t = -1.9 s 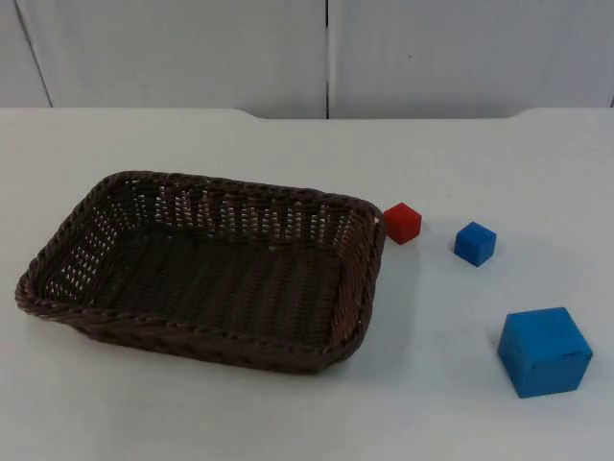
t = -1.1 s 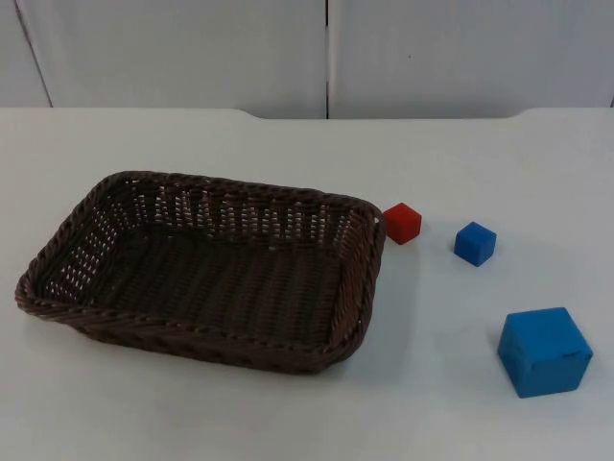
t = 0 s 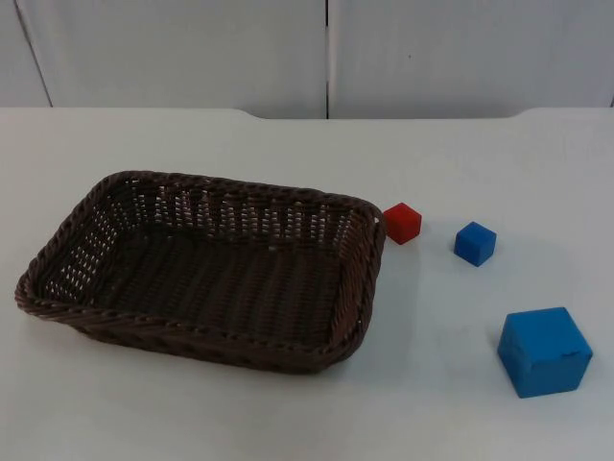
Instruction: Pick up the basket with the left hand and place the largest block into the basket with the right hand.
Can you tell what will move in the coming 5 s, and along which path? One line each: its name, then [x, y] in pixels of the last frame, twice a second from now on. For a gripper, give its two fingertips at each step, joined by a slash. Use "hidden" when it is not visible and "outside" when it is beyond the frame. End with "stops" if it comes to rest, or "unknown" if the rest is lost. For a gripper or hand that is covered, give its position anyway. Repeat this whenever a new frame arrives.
left gripper: outside [8, 104]/[8, 116] [43, 106]/[43, 121] [84, 132]/[83, 146] [104, 135]/[103, 148] [146, 169]/[88, 226] [175, 188]/[73, 284] [158, 226]/[60, 323] [169, 239]/[105, 348] [173, 264]/[125, 376] [174, 281]/[129, 388]

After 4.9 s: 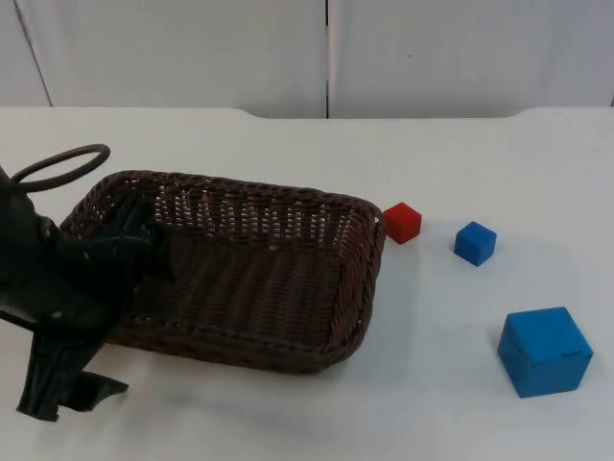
dark brown wicker basket: [206, 269] [206, 269] [221, 260] [230, 206] [237, 161] [240, 130] [229, 161] [208, 234] [192, 294] [195, 298] [198, 302]
left gripper: [173, 279]/[127, 387] [180, 285]/[139, 391] [153, 303]/[140, 327] [163, 255]/[148, 276] [161, 196]/[143, 213] [140, 123]/[118, 131] [127, 126]/[101, 128] [119, 178]/[91, 179] [114, 222]/[83, 220] [117, 229]/[86, 227] [120, 237]/[89, 234]

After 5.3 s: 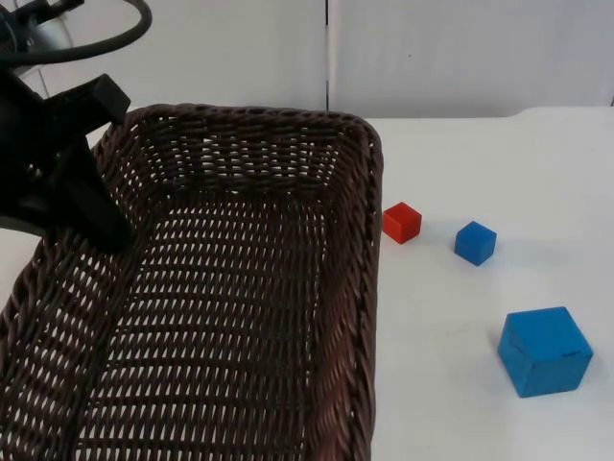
large blue block: [545, 352] [545, 352] [545, 352] [545, 352] [545, 352] [545, 352] [543, 347] [549, 321] [593, 218] [611, 166] [593, 148]
right gripper: outside outside outside [521, 250]/[573, 206] [494, 277]/[567, 230] [479, 331]/[568, 290] [488, 345]/[564, 311] [511, 325]/[567, 296] [570, 211]/[600, 184] outside outside

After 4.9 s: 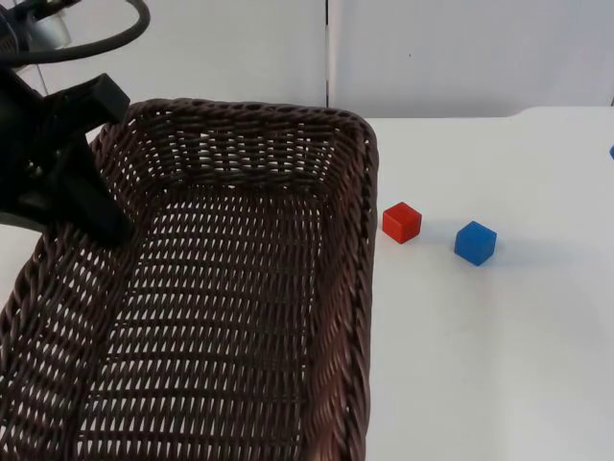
dark brown wicker basket: [196, 300] [195, 300] [195, 300] [195, 300] [194, 300] [193, 301] [191, 303] [192, 303] [196, 304] [201, 305] [210, 307]
large blue block: [612, 152] [511, 131] [410, 110] [286, 126] [266, 154] [270, 215] [275, 268] [276, 268] [279, 265] [283, 263] [288, 266]
left gripper: [123, 235]/[92, 233] [122, 236]/[91, 234] [121, 237]/[91, 234] [121, 237]/[90, 234] [120, 238]/[89, 235] [120, 239]/[89, 236] [119, 241]/[88, 238] [119, 240]/[89, 238] [125, 242]/[96, 240] [132, 244]/[103, 243] [144, 250]/[116, 248]
right gripper: outside outside [319, 109]/[379, 71] [241, 138]/[303, 99] [223, 169]/[286, 126] [228, 226]/[288, 181] [223, 234]/[295, 189] [231, 192]/[307, 154] outside outside outside

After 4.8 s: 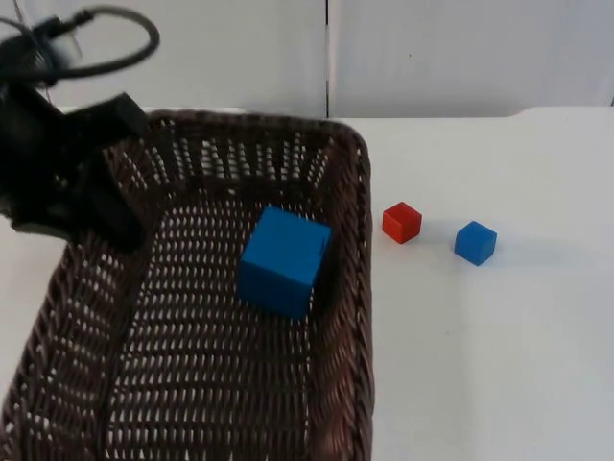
dark brown wicker basket: [203, 305] [219, 309] [235, 313] [242, 317] stops
large blue block: [285, 262] [294, 272] [303, 281] [306, 286] stops
left gripper: [135, 245]/[107, 244] [156, 257]/[129, 255] [177, 269]/[150, 266] [210, 260]/[149, 280] [223, 209]/[135, 250] [192, 132]/[91, 174] outside outside outside outside outside

